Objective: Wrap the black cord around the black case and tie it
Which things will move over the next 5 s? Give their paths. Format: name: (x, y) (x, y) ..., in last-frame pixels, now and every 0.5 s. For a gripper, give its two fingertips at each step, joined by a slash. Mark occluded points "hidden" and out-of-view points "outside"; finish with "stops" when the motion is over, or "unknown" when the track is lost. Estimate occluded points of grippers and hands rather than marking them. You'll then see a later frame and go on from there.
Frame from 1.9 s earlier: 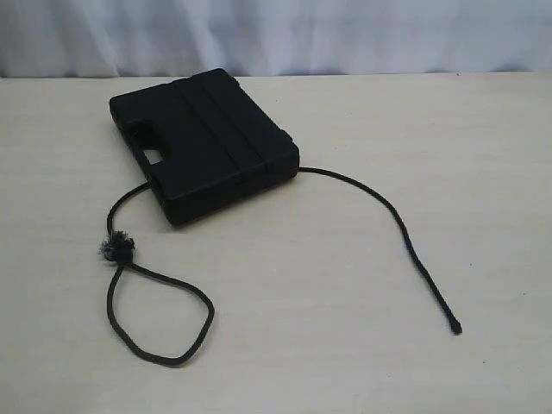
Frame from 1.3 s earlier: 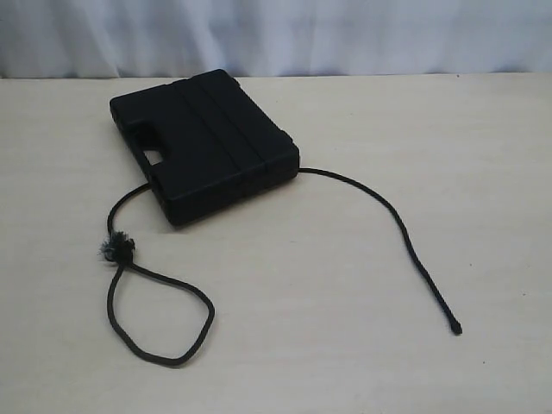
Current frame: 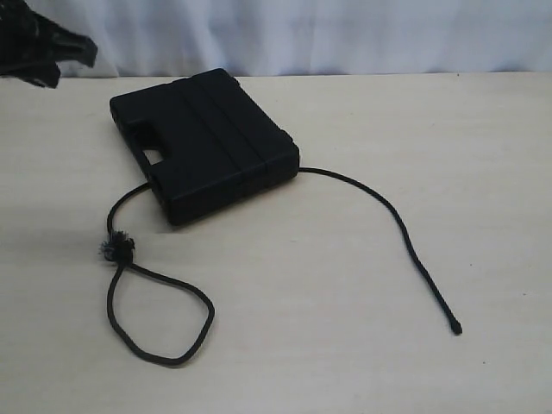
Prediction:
black plastic case: (204, 146) (204, 146) (205, 146) (208, 151) (211, 162) (214, 181) (222, 193) (222, 193) (233, 189) (247, 181) (252, 177)
black cord with loop: (241, 254) (241, 254) (241, 254) (245, 262) (250, 276) (248, 293) (246, 306) stops
robot's left gripper: (48, 78)/(52, 79) (114, 144)/(148, 143) (133, 163)/(164, 160) (151, 161)/(164, 157) (146, 148)/(159, 144) (156, 170)/(170, 167) (159, 176)/(173, 173) (159, 175)/(174, 172) (172, 175)/(187, 170) (184, 165)/(200, 159) (185, 156)/(201, 149)
robot's right gripper: outside outside outside outside outside outside (372, 239)/(373, 235) (299, 157)/(302, 153) (212, 316)/(233, 241) (211, 263)/(256, 196) (218, 251)/(251, 204)

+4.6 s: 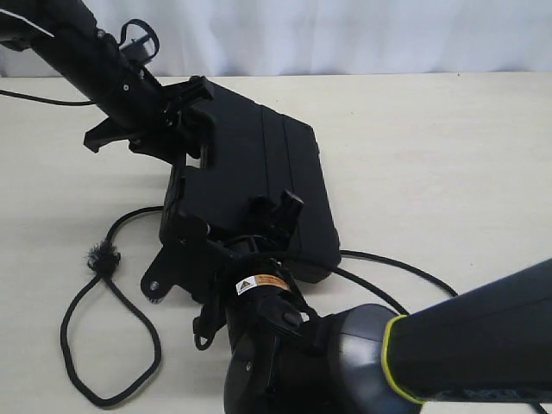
black plastic case: (250, 179) (252, 177) (255, 174) (257, 171) (267, 164) (262, 179) (268, 157) (288, 138) stops
black cord with loop: (241, 305) (241, 305) (241, 305) (241, 305) (241, 305) (239, 304) (233, 296) (229, 285) stops
robot's left gripper: (187, 161)/(202, 155) (185, 156)/(200, 150) (182, 136)/(208, 133) (143, 103)/(171, 110) (103, 79)/(130, 94) (106, 105)/(130, 121) (107, 105)/(131, 121) (108, 105)/(132, 121) (107, 104)/(129, 122) (118, 76)/(133, 106) (74, 243)/(48, 276)
robot's right gripper: (217, 255)/(254, 203) (218, 251)/(251, 204) (218, 246)/(254, 199) (224, 237)/(264, 195) (240, 225)/(289, 187) (249, 275)/(297, 236) (258, 238)/(303, 206) (275, 217)/(318, 189) stops

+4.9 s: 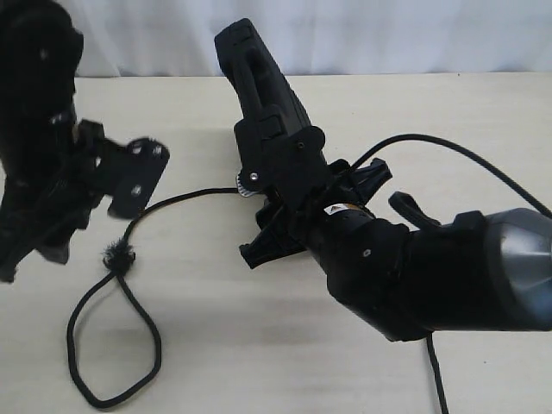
black plastic case: (285, 139) (285, 139) (285, 139) (286, 141) (294, 146) (302, 151) (307, 156) (312, 161) (318, 167) (309, 165) (306, 164)
black cord with loop: (229, 285) (230, 282) (230, 280) (234, 275) (245, 259) (257, 243) (258, 231) (259, 220) (269, 206) (275, 203) (270, 195)
robot's left gripper: (76, 226)/(56, 261) (130, 232)/(98, 253) (126, 265)/(105, 274) (102, 230)/(95, 237) (111, 200)/(106, 209) (120, 195)/(116, 205) (127, 165)/(126, 175) (114, 165)/(114, 175) (122, 151)/(125, 160) (146, 159)/(149, 167) (139, 136)/(144, 143)
robot's right gripper: (274, 217)/(318, 189) (274, 218)/(317, 189) (274, 218)/(317, 189) (274, 218)/(317, 189) (275, 213)/(320, 185) (300, 235)/(347, 207) (312, 239)/(361, 212) (317, 210)/(367, 183) (333, 256)/(381, 228) (324, 253)/(370, 226) (325, 252)/(372, 224)

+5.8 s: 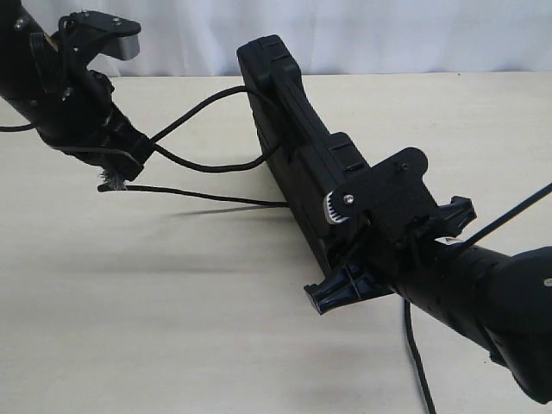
black cord with loop: (263, 190) (274, 191) (288, 188) (300, 180) (303, 176) (303, 176) (303, 176) (303, 176) (303, 176) (303, 174) (304, 171)
robot's left gripper: (131, 172)/(139, 175) (161, 198)/(169, 199) (206, 181)/(213, 181) (249, 137)/(256, 139) (246, 132)/(253, 134) (245, 132)/(253, 134) (244, 131)/(251, 134) (244, 134)/(251, 136) (244, 135)/(251, 137) (244, 135)/(251, 137) (208, 73)/(243, 99)
robot's right gripper: (325, 252)/(372, 224) (325, 251)/(372, 224) (325, 251)/(372, 225) (323, 254)/(369, 226) (304, 266)/(372, 225) (324, 240)/(397, 198) (400, 121)/(483, 97) (359, 59)/(417, 54) (378, 94)/(418, 90) (329, 101)/(367, 95) (351, 63)/(354, 62)

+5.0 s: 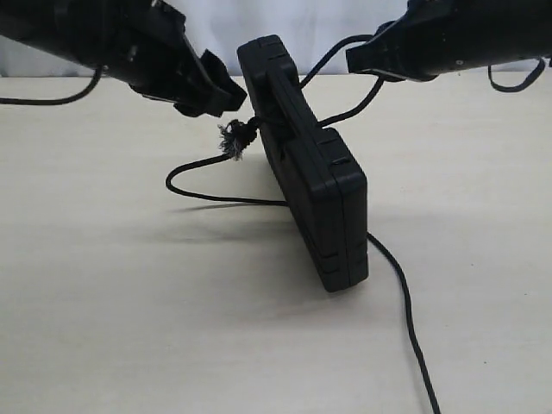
black plastic case: (306, 164) (305, 164) (256, 207) (227, 237) stops
black cord with loop: (304, 171) (304, 163) (290, 176) (285, 182) (290, 184) (294, 190) (298, 197) (297, 205) (294, 210) stops
robot's left gripper: (208, 73)/(243, 99) (188, 45)/(224, 79) (184, 70)/(214, 107) (189, 136)/(205, 177) (224, 115)/(234, 161) (249, 133)/(253, 150) (248, 134)/(250, 143) (237, 140)/(238, 150) (230, 145)/(230, 154) (229, 145)/(229, 155) (225, 148)/(224, 158)
robot's right gripper: (351, 63)/(354, 62) (305, 31)/(309, 30) (244, 53)/(247, 52) (317, 12)/(320, 12) (328, 17)/(332, 15) (331, 13)/(335, 12) (384, 63)/(439, 47) (449, 205)/(497, 178) (409, 292)/(435, 280) (393, 338)/(420, 326) (419, 315)/(423, 314)

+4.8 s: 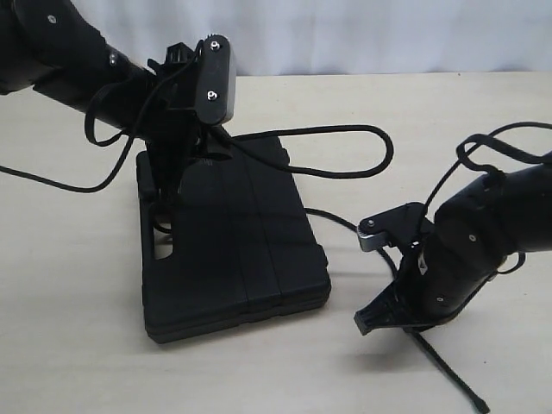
black cord with loop: (298, 210) (294, 213) (275, 206) (262, 194) (256, 195) (250, 196) (256, 200) (261, 205) (266, 209) (266, 210) (266, 216)
robot's left gripper: (229, 145)/(229, 155) (224, 157)/(221, 167) (225, 154)/(220, 163) (224, 129)/(219, 137) (224, 108)/(218, 116) (224, 107)/(219, 114) (224, 107)/(219, 114) (224, 107)/(219, 114) (224, 107)/(219, 114) (224, 117)/(219, 125) (226, 143)/(221, 150)
robot's right gripper: (409, 329)/(413, 327) (427, 258)/(431, 258) (378, 199)/(381, 201) (340, 146)/(343, 148) (315, 136)/(318, 139) (305, 188)/(308, 189) (295, 200)/(318, 203) (301, 185)/(341, 186) (314, 187)/(353, 185) (341, 218)/(357, 193) (327, 235)/(336, 205)

